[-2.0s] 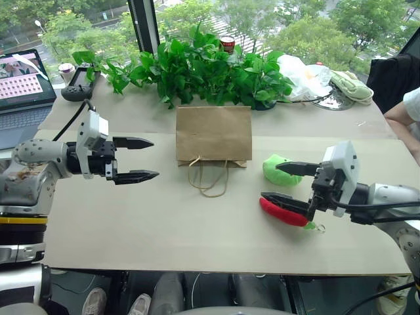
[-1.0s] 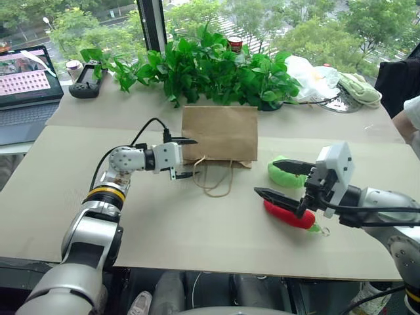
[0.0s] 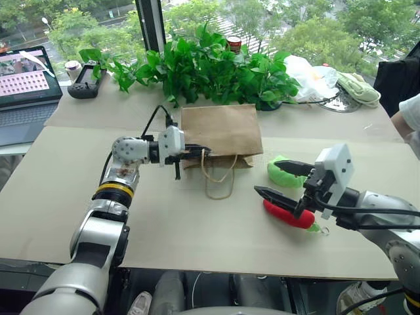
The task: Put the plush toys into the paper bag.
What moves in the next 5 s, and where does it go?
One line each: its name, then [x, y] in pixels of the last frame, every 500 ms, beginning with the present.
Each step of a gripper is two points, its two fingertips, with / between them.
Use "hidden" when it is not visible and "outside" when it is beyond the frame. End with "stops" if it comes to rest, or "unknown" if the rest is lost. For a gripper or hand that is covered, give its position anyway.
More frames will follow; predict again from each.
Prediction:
green round plush toy: [283, 171] [283, 171] [283, 171] [283, 171] [283, 171] [283, 171] [283, 171] [282, 170] [282, 165] [263, 150] [241, 145]
left gripper: [211, 149]/[211, 152] [207, 124]/[207, 127] [209, 125]/[209, 128] [211, 121]/[211, 123] [211, 117]/[211, 120] [212, 113]/[212, 116] [211, 111]/[211, 113] [211, 110]/[211, 112] [212, 110]/[212, 113] [216, 112]/[216, 115] [225, 122]/[225, 125]
right gripper: [274, 163]/[254, 188] [255, 158]/[240, 172] [232, 155]/[229, 159] [227, 162]/[224, 166] [242, 159]/[232, 164] [256, 155]/[241, 162] [288, 151]/[265, 162] [288, 164]/[273, 181] [289, 163]/[279, 175] [273, 152]/[261, 163] [250, 142]/[239, 155]

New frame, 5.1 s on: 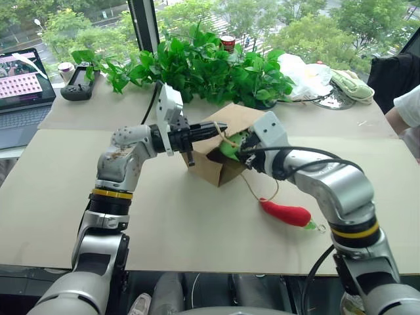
red chili pepper plush: [289, 215] [289, 215] [289, 215] [289, 215] [293, 216] [302, 209] [261, 168] [229, 158] [223, 158] stops
right gripper: [245, 140]/[235, 154] [248, 129]/[231, 147] [274, 164]/[256, 184] [294, 202]/[278, 222] [295, 211]/[288, 222] [305, 205]/[300, 216] [266, 166]/[260, 175] [234, 154]/[228, 165] [231, 150]/[222, 165] [254, 163]/[236, 183] [239, 188]/[229, 201]

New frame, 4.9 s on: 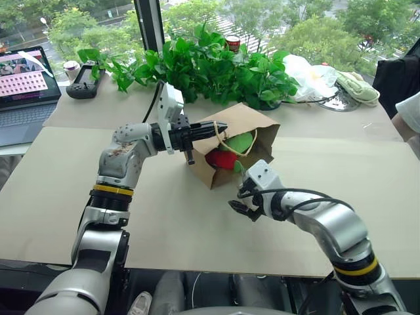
brown paper bag: [230, 144] [230, 144] [224, 135] [224, 143] [223, 146] [222, 146] [222, 146] [222, 146] [221, 145] [221, 141] [222, 140]
green round plush toy: [236, 140] [236, 140] [234, 135] [224, 139] [224, 141] [222, 142] [222, 142] [222, 142] [221, 141] stops
red chili pepper plush: [222, 159] [222, 159] [221, 148] [215, 151] [215, 152] [213, 152] stops
left gripper: [228, 125]/[228, 127] [227, 124]/[227, 127] [228, 123]/[228, 126] [210, 109]/[212, 112] [205, 118]/[211, 123] [196, 112]/[210, 121] [179, 132]/[193, 142] [183, 148]/[195, 164] [190, 156]/[203, 176] [196, 149]/[212, 170] [198, 143]/[219, 162]
right gripper: [240, 187]/[228, 202] [235, 193]/[232, 197] [241, 157]/[239, 160] [237, 146]/[235, 149] [236, 140]/[226, 150] [251, 120]/[229, 142] [259, 153]/[251, 165] [251, 157]/[248, 161] [231, 151]/[229, 154] [223, 147]/[220, 150] [220, 148]/[218, 151]

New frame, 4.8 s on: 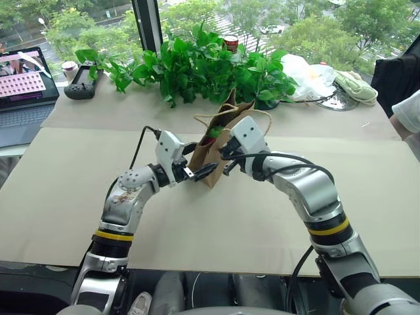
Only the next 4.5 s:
brown paper bag: [222, 140] [222, 140] [223, 140] [224, 140] [218, 140] [207, 163] [212, 182] [219, 182] [219, 178] [216, 177]
green round plush toy: [220, 138] [220, 138] [222, 140] [224, 141] [224, 143] [218, 167] [222, 183] [228, 180] [228, 177] [225, 176]
red chili pepper plush: [212, 149] [212, 149] [213, 150] [214, 152] [209, 153] [199, 171] [202, 182] [208, 179] [207, 176] [205, 175]
left gripper: [199, 144]/[219, 164] [197, 142]/[220, 158] [202, 144]/[217, 154] [206, 146]/[213, 150] [199, 144]/[201, 146] [184, 156]/[186, 159] [187, 170]/[188, 173] [190, 167]/[195, 176] [180, 161]/[191, 183] [156, 139]/[156, 157]
right gripper: [220, 148]/[218, 150] [220, 148]/[217, 151] [221, 150]/[218, 152] [222, 151]/[219, 154] [249, 154]/[248, 157] [269, 161]/[269, 164] [273, 166]/[273, 168] [276, 165]/[275, 167] [278, 162]/[277, 165] [282, 157]/[282, 160]

